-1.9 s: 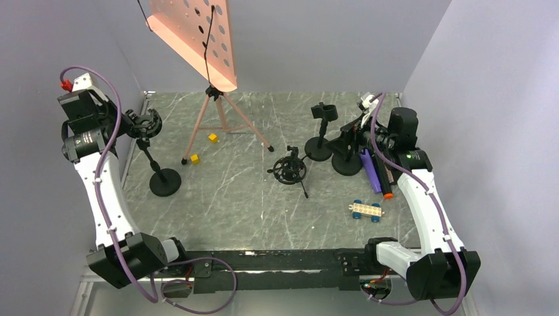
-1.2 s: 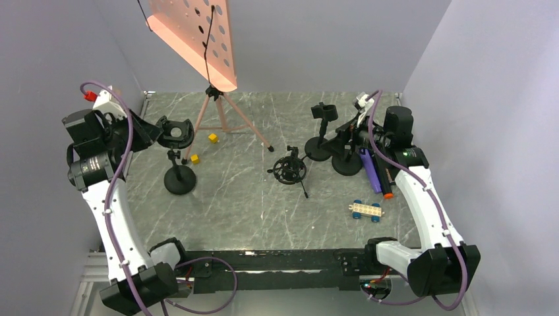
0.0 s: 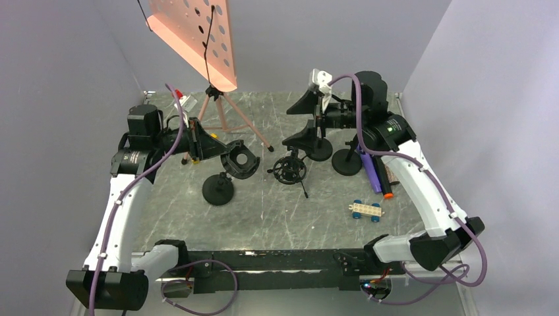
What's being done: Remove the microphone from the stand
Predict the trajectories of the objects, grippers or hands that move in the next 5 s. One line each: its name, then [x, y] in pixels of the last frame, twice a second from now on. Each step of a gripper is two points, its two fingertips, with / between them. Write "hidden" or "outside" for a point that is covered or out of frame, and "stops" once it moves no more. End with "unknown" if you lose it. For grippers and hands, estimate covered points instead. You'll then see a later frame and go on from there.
black round-base microphone stand with shock mount: [229, 175] [236, 159] [244, 143] [260, 140] [273, 138] [274, 140] [274, 140] [270, 144] [267, 145] [263, 146] [260, 149]
robot's left gripper: [229, 148]/[229, 149] [230, 145]/[233, 148] [222, 136]/[233, 142] [218, 149]/[235, 156] [242, 132]/[256, 142] [258, 139]/[269, 148] [269, 144]/[271, 146] [263, 150]/[264, 151] [258, 148]/[259, 149] [251, 156]/[252, 157] [247, 156]/[252, 162]
robot's right gripper: [282, 141]/[287, 112] [266, 150]/[270, 124] [256, 145]/[263, 121] [259, 140]/[268, 116] [274, 132]/[287, 108] [293, 123]/[309, 102] [301, 126]/[318, 106] [294, 131]/[309, 114] [294, 111]/[308, 99] [281, 119]/[293, 112] [273, 129]/[277, 123]

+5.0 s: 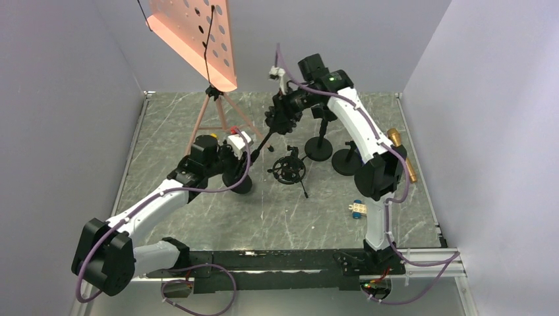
black round-base microphone stand with shock mount: [260, 151] [250, 162] [246, 164] [242, 165] [238, 166] [238, 170] [240, 171] [242, 171] [241, 168] [240, 165] [239, 163]
robot's left gripper: [246, 155]/[252, 162] [240, 172]/[252, 190] [245, 169]/[247, 173] [234, 162]/[237, 165] [236, 155]/[250, 179] [240, 174]/[249, 196] [238, 167]/[242, 185] [243, 176]/[244, 180] [238, 171]/[244, 177] [237, 173]/[246, 192] [240, 173]/[243, 184]
robot's right gripper: [270, 131]/[275, 124] [252, 151]/[254, 140] [249, 154]/[251, 143] [248, 145]/[255, 140] [247, 150]/[253, 145] [254, 160]/[256, 151] [257, 164]/[258, 152] [255, 162]/[257, 151] [250, 155]/[257, 148] [251, 155]/[254, 145] [254, 155]/[254, 143]

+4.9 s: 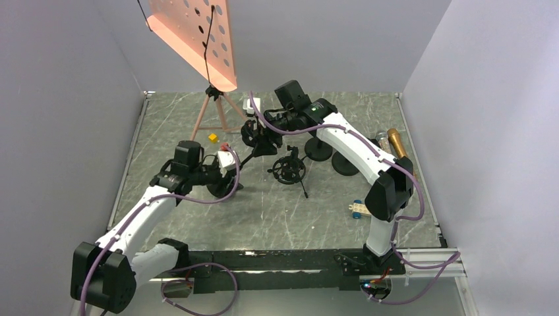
black round-base microphone stand with shock mount: [239, 162] [240, 162] [245, 159] [249, 157] [249, 154] [247, 152] [244, 151] [243, 155] [243, 160] stops
robot's left gripper: [239, 174]/[243, 186] [235, 162]/[240, 177] [242, 169]/[244, 172] [242, 155]/[256, 168] [228, 159]/[243, 172] [218, 161]/[235, 172] [212, 163]/[229, 173] [210, 169]/[227, 178] [211, 170]/[228, 180] [209, 167]/[231, 180] [199, 157]/[223, 167]
robot's right gripper: [253, 155]/[254, 143] [254, 157]/[254, 145] [251, 151]/[255, 142] [253, 142]/[262, 135] [255, 139]/[262, 128] [250, 148]/[254, 135] [239, 148]/[242, 135] [239, 155]/[240, 142] [246, 176]/[246, 155] [255, 171]/[258, 147] [283, 130]/[298, 112]

